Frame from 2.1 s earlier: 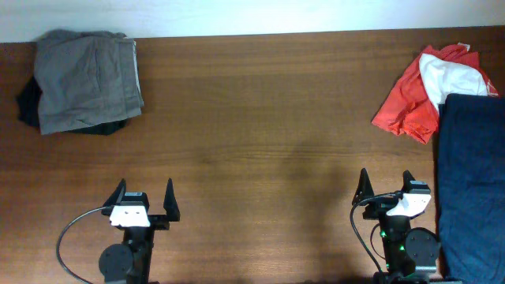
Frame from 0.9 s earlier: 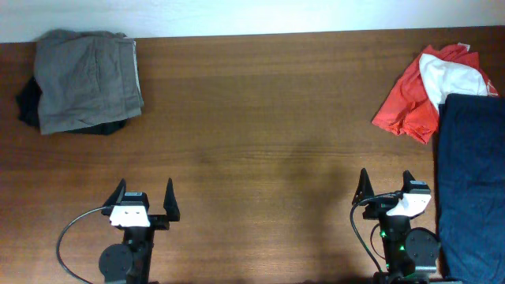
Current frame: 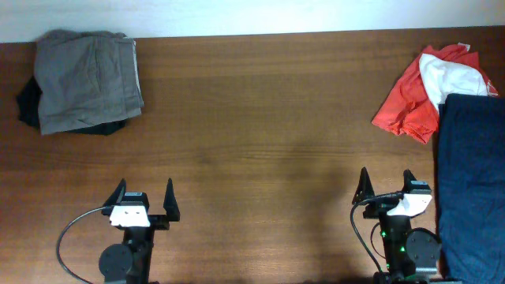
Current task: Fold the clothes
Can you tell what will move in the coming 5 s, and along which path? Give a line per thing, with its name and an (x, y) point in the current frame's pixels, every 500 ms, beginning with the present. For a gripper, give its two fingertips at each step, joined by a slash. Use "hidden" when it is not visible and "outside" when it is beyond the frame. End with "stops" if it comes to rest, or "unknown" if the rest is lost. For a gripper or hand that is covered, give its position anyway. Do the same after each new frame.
navy blue shorts: (472, 188) (472, 188) (472, 188) (472, 188) (478, 194) (467, 189) (466, 186) (408, 182) (313, 174) (262, 170) (272, 165)
white garment: (456, 88) (456, 88) (456, 88) (456, 88) (460, 110) (458, 145) (459, 154) (460, 157) (462, 160) stops
left gripper: (123, 179)/(170, 179) (123, 179)/(170, 179) (123, 179)/(170, 179) (123, 179)/(170, 179) (123, 179)/(170, 179) (123, 179)/(170, 179) (123, 179)/(170, 179) (123, 179)/(170, 179) (123, 179)/(170, 179) (123, 179)/(170, 179) (143, 178)/(185, 186)
right gripper: (364, 167)/(407, 170) (367, 128)/(409, 130) (398, 124)/(425, 127) (434, 126)/(444, 131) (451, 118)/(455, 124) (436, 110)/(439, 116) (433, 113)/(435, 119) (394, 113)/(396, 121) (326, 111)/(328, 123) (338, 139)/(340, 151) (347, 142)/(348, 150)

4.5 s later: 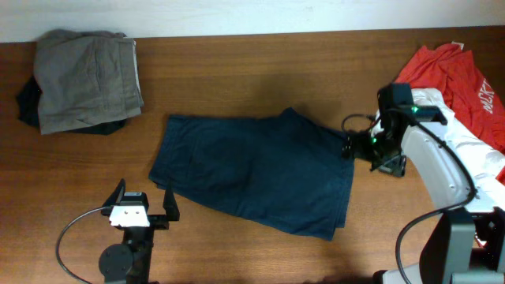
navy blue shorts: (262, 170) (272, 164) (279, 161) (280, 161) (252, 160) (224, 159) (227, 156) (225, 154) (222, 157) stops
left gripper: (123, 179)/(170, 179) (145, 178)/(186, 187) (167, 167)/(192, 185) (185, 155)/(187, 172) (169, 142)/(170, 149) (201, 123)/(199, 129) (232, 123)/(228, 129) (200, 133)/(194, 142) (197, 147)/(189, 157) (205, 127)/(198, 135) (205, 124)/(202, 130)
right gripper: (346, 144)/(347, 155) (347, 142)/(348, 150) (348, 140)/(348, 148) (348, 140)/(348, 148) (347, 143)/(360, 157) (346, 146)/(372, 166) stops

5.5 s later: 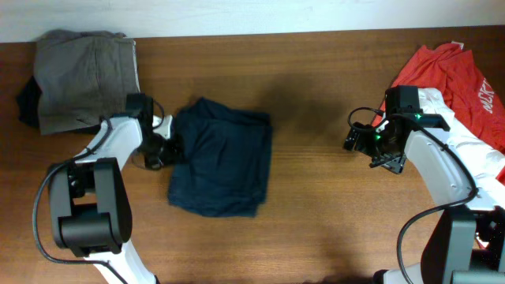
navy blue shorts: (221, 159) (147, 87) (106, 68) (97, 75) (94, 79) stops
left gripper: (181, 145)/(181, 153) (137, 77)/(137, 83) (93, 58)/(94, 64) (78, 75)/(76, 89) (95, 60)/(100, 81) (156, 142)/(160, 171) (166, 188)/(183, 210) (126, 178)/(172, 178) stops
right gripper: (346, 146)/(372, 166) (346, 146)/(372, 166) (346, 146)/(372, 166) (346, 146)/(372, 166) (346, 146)/(372, 166) (346, 146)/(372, 166) (346, 146)/(372, 166) (346, 146)/(372, 166) (355, 143)/(385, 161) (377, 137)/(415, 150) (363, 156)/(402, 160)

